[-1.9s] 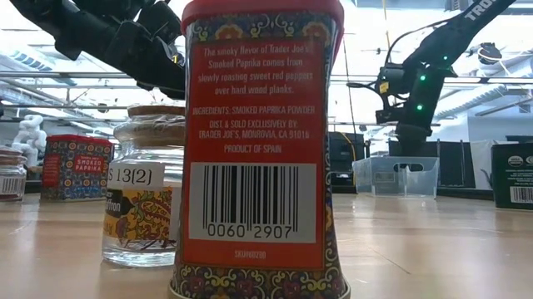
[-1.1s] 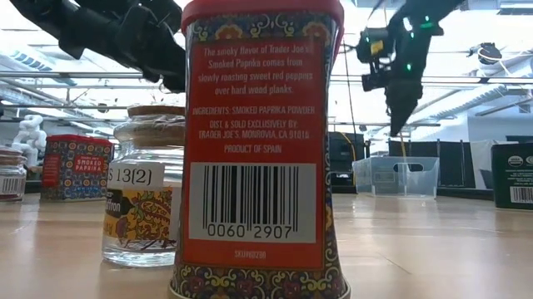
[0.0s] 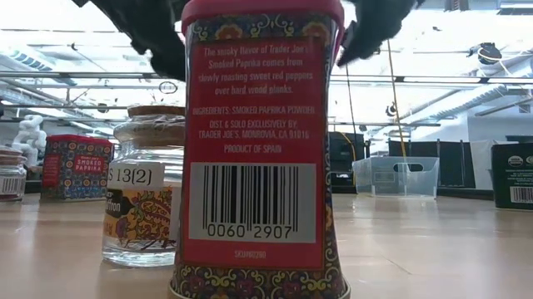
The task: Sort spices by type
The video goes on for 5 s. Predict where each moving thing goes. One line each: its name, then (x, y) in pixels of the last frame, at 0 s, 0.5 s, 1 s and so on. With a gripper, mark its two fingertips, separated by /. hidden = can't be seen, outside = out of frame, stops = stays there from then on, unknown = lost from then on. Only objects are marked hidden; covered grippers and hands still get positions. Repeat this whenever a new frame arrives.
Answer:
robot's left gripper: (197, 85)/(191, 67) (146, 91)/(144, 81) (144, 93)/(145, 86) (138, 115)/(146, 115) (130, 137)/(151, 140) (131, 144)/(155, 146) (128, 156)/(154, 159) (129, 160)/(154, 163) (132, 160)/(154, 162) (139, 161)/(154, 162) (139, 161)/(152, 162)
robot's right gripper: (339, 65)/(339, 65) (314, 55)/(314, 55) (312, 51)/(312, 51) (313, 54)/(313, 54) (316, 58)/(316, 58) (319, 63)/(319, 63) (324, 64)/(324, 64) stops

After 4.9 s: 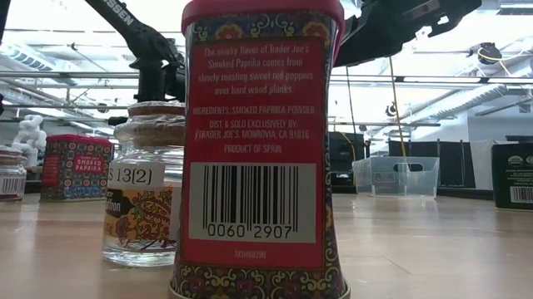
dark green tin with framed label: hidden hidden hidden hidden hidden hidden hidden hidden hidden (322, 98) (327, 144)
robot's left gripper: (139, 161)/(152, 162) (141, 161)/(158, 162) (144, 161)/(166, 162) (141, 160)/(163, 162) (146, 161)/(158, 162) (150, 154)/(160, 155) (175, 120)/(184, 117) (204, 100)/(212, 95) (258, 56)/(262, 42) (298, 82)/(301, 67) (303, 125)/(305, 114)
robot's right gripper: (324, 64)/(324, 64) (324, 64)/(324, 64) (324, 64)/(324, 64) (324, 64)/(324, 64) (324, 64)/(324, 64) (324, 64)/(324, 64) (324, 64)/(324, 64) (324, 57)/(324, 57) (385, 47)/(385, 47) (414, 50)/(414, 50) (396, 60)/(396, 60)

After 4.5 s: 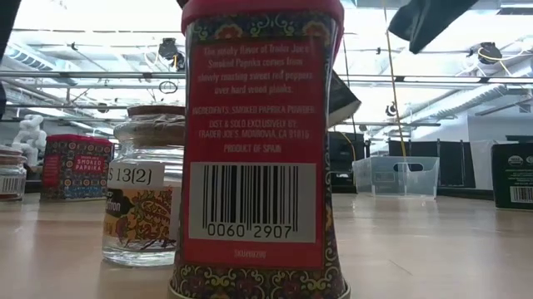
dark green tin with framed label: (322, 98) (327, 144) (324, 163) (319, 166) (311, 172) (311, 172) (311, 172) (311, 172) (311, 172) (311, 172) (316, 154)
robot's left gripper: (298, 82)/(301, 67) (303, 125)/(305, 114) (303, 141)/(304, 132) (304, 143)/(304, 130) (294, 78)/(289, 58) (234, 44)/(225, 23) (209, 30)/(200, 9) (202, 47)/(193, 30) stops
robot's right gripper: (414, 50)/(414, 50) (396, 60)/(396, 60) (391, 77)/(391, 77) (390, 76)/(390, 76) (378, 64)/(378, 64) (346, 90)/(345, 91) (306, 95)/(303, 106) (293, 111)/(296, 128) (299, 116)/(304, 131) (306, 150)/(310, 159) (308, 154)/(310, 158)

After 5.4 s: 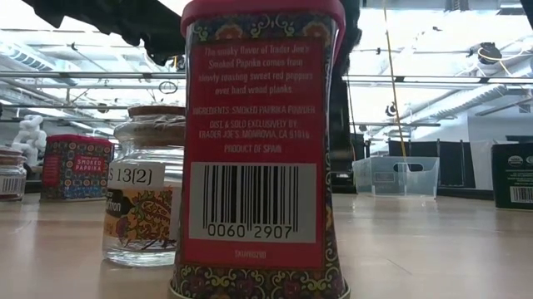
dark green tin with framed label: (323, 130) (344, 67) (397, 98) (394, 119) (391, 132) (395, 141) (393, 153) (391, 165) (388, 169) (395, 175) (395, 175)
robot's right gripper: (318, 103)/(317, 110) (344, 53)/(341, 58) (396, 88)/(392, 89) (393, 110)/(390, 110) (389, 124)/(385, 124) (394, 133)/(390, 133) (388, 151)/(384, 150) (390, 158)/(386, 157) (387, 158)/(383, 157) (388, 159)/(383, 158) (383, 133)/(381, 133)

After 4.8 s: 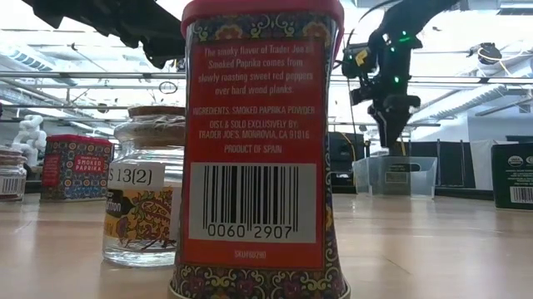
robot's right gripper: (389, 149)/(384, 148) (401, 136)/(402, 136) (420, 154)/(420, 154) (413, 155)/(413, 155) (406, 156)/(406, 156) (401, 156)/(401, 156) (400, 126)/(400, 126) (434, 96)/(435, 97) (473, 77)/(470, 84) outside/(524, 135) outside/(524, 156)

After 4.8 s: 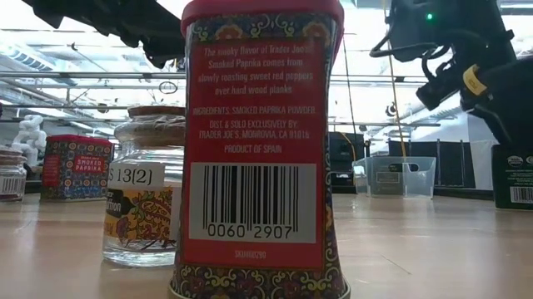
dark green tin with barcode: (520, 176) (515, 171) (492, 146) (401, 101) (394, 116) (399, 139) (398, 149) (398, 159) (397, 164) (396, 174) (396, 176)
robot's right gripper: (531, 154)/(518, 151) outside/(531, 155) (507, 130)/(502, 131) (395, 76)/(399, 79) (396, 103)/(404, 103) (402, 130)/(411, 130) (401, 149)/(410, 148) (396, 155)/(405, 154) (394, 158)/(403, 157) (390, 166)/(403, 165) (383, 159)/(403, 158)

